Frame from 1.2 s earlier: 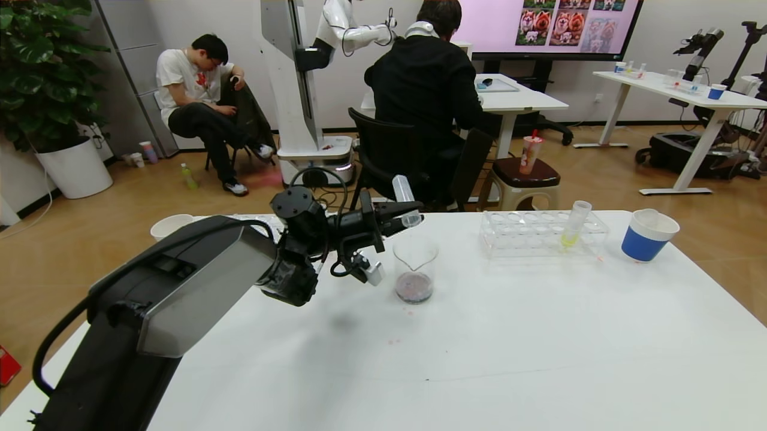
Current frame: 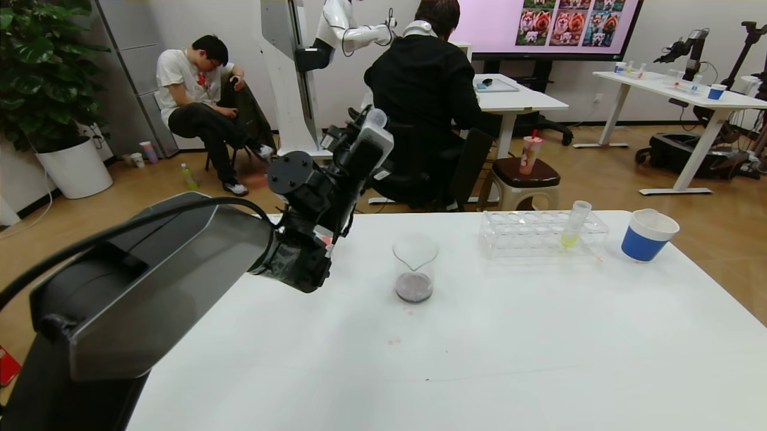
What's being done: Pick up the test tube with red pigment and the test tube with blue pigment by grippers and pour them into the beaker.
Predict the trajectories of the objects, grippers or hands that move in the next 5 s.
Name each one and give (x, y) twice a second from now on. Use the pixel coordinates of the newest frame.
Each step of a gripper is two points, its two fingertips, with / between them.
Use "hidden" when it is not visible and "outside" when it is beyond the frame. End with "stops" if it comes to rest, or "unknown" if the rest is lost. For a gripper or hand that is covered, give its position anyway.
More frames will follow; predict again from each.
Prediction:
clear plastic test tube: (373, 139) (300, 146) (228, 153) (170, 161) (167, 177) (165, 193) (167, 207) (176, 219) (185, 231) stops
robot's left gripper: (378, 110)/(391, 120) (338, 132)/(353, 133) (271, 118)/(287, 115) (149, 133)/(166, 131) (118, 154)/(135, 150) (140, 167)/(155, 164) (156, 181)/(170, 178) (167, 204)/(180, 201) (149, 211)/(196, 201) (141, 201)/(190, 190) (125, 151)/(182, 142)

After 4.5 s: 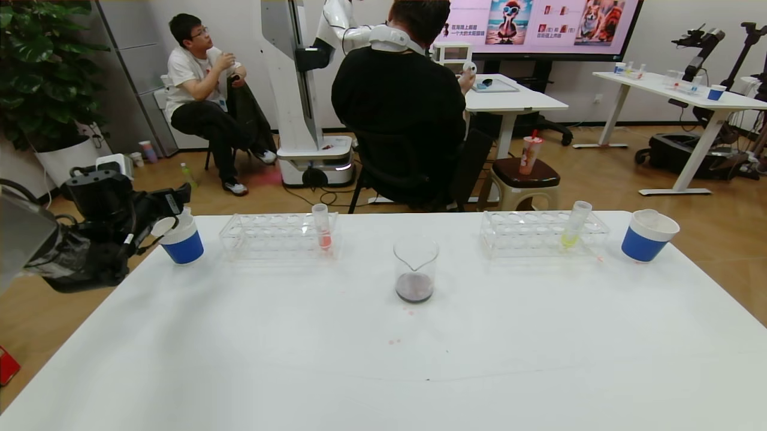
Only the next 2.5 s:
robot's left gripper: (140, 199)/(189, 188) (126, 147)/(183, 138) (112, 112)/(188, 114) outside/(67, 163) outside outside

